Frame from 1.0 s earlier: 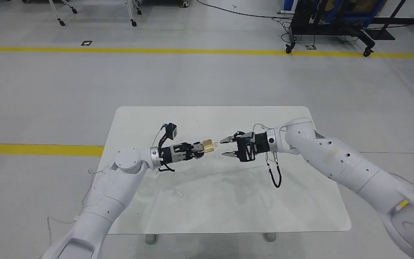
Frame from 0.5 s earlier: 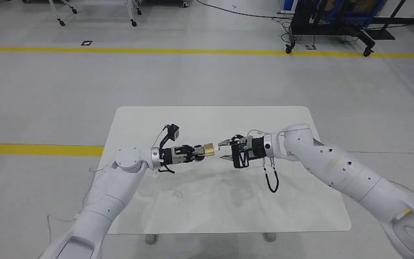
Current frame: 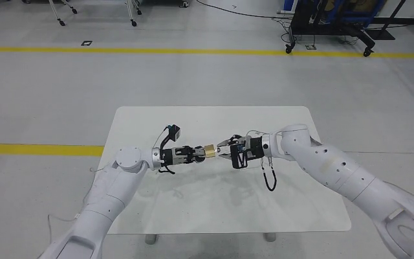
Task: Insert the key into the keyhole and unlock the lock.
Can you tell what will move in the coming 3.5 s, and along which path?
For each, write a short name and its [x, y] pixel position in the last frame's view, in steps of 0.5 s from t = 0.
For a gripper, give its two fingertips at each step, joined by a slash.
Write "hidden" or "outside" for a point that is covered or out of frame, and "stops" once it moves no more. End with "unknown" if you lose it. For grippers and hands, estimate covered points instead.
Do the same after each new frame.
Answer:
brass padlock: [207, 152] [207, 152] [207, 151] [207, 151] [210, 151] [214, 152] [216, 154] [214, 157]
small silver key: [217, 150] [217, 150] [217, 150] [218, 151] [220, 152] [224, 152] stops
robot's left gripper: [207, 152]/[207, 152] [207, 152]/[207, 152] [207, 152]/[207, 152] [207, 147]/[207, 147] [206, 144]/[206, 144] [217, 144]/[217, 144] [210, 149]/[223, 145] [188, 125]/[215, 124]
robot's right gripper: [219, 156]/[217, 144] [218, 157]/[216, 142] [216, 150]/[216, 150] [217, 152]/[217, 151] [225, 154]/[225, 128] [236, 154]/[242, 115] [236, 154]/[242, 115] [246, 138]/[257, 99]

